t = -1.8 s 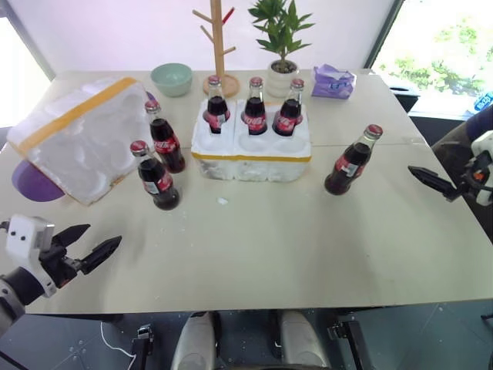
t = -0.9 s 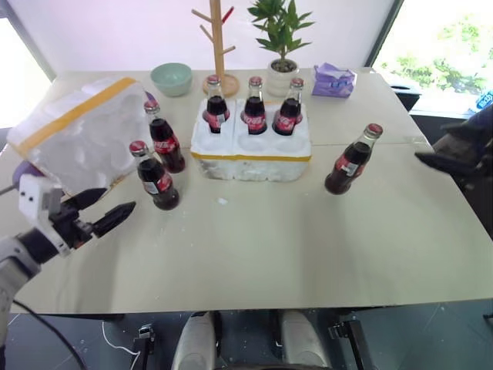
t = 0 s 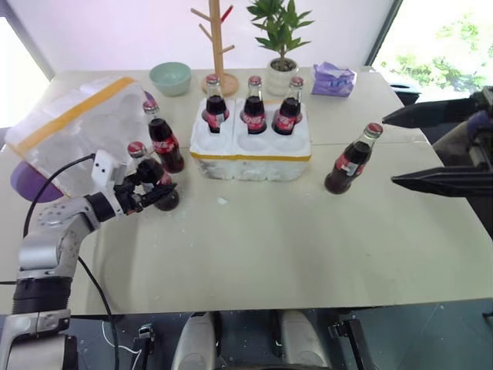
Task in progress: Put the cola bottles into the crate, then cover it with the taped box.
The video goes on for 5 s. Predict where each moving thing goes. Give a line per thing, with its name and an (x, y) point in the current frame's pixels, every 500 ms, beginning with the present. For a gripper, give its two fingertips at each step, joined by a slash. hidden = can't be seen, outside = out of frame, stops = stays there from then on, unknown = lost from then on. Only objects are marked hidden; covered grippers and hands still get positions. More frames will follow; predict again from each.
glass cola bottle: (155, 177) (146, 147) (224, 109) (261, 107) (263, 126) (259, 131) (257, 131) (260, 131) stops
glass cola bottle: (165, 139) (170, 136) (171, 135) (173, 134) (171, 134) (168, 135) (169, 135) (172, 134) (171, 133) (183, 99) (203, 91)
glass cola bottle: (352, 161) (358, 162) stops
white foam box with yellow tape: (83, 139) (89, 135) (90, 134) (93, 133) (91, 133) (86, 135) stops
left gripper: (154, 170)/(177, 184) (150, 148)/(174, 164) (227, 111)/(249, 122) (262, 111)/(281, 121) (259, 120)/(278, 135) (206, 127)/(229, 143) (154, 143)/(177, 157) (163, 131)/(184, 142) (167, 125)/(188, 135) (181, 93)/(202, 100) (201, 89)/(222, 97)
right gripper: (382, 120)/(391, 179) (373, 122)/(377, 177) (376, 118)/(367, 167) (374, 116)/(360, 161) (368, 118)/(353, 159) (357, 123)/(344, 161) (352, 123)/(339, 161) (350, 127)/(338, 166) (348, 128)/(336, 168) stops

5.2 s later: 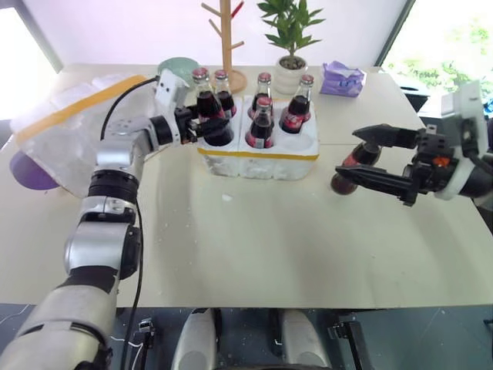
glass cola bottle: (262, 131) (262, 131) (262, 131) (258, 131) (256, 131) (256, 131) (255, 131) (249, 129) (257, 129) stops
glass cola bottle: (213, 110) (220, 126) (219, 129) (215, 129) (213, 129) (213, 129) (212, 127) (206, 128) (213, 126) stops
glass cola bottle: (360, 161) (360, 161) (358, 162) (356, 160) (349, 146) (316, 86) (292, 131) (287, 130) (297, 132) stops
white foam box with yellow tape: (87, 131) (87, 131) (87, 134) (84, 136) (83, 136) (85, 134) (82, 135) (78, 139) (85, 133) (82, 134) (85, 125)
left gripper: (210, 109)/(230, 121) (211, 99)/(234, 113) (228, 142)/(230, 175) (233, 140)/(237, 173) (229, 135)/(237, 167) (206, 125)/(220, 155) (191, 119)/(205, 150) outside (5, 136)/(25, 185) (32, 160)/(49, 183) (39, 165)/(44, 173)
right gripper: (352, 133)/(335, 169) (375, 143)/(349, 171) (391, 171)/(360, 183) (370, 157)/(343, 169) (350, 138)/(326, 148) (314, 85)/(291, 94) (309, 121)/(286, 138) (374, 107)/(350, 132) (374, 76)/(378, 126) (378, 88)/(377, 139) (379, 82)/(373, 131)

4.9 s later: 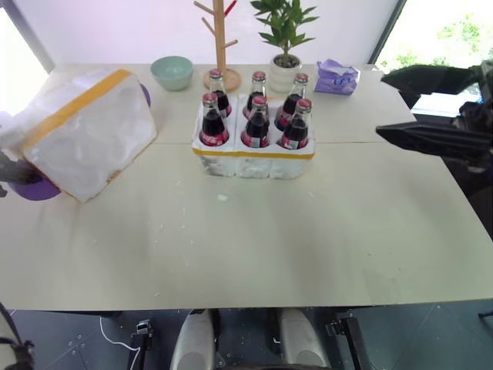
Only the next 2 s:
white foam box with yellow tape: (83, 131) (91, 102) (208, 17) (252, 74) (262, 99)
left gripper: (38, 170)/(43, 178) (43, 145)/(49, 152) (139, 38)/(142, 45) (188, 79)/(190, 86) (202, 104)/(203, 112)
right gripper: (381, 79)/(375, 129) (374, 94)/(364, 137) (381, 93)/(364, 132) (389, 95)/(368, 132) (389, 94)/(367, 129)

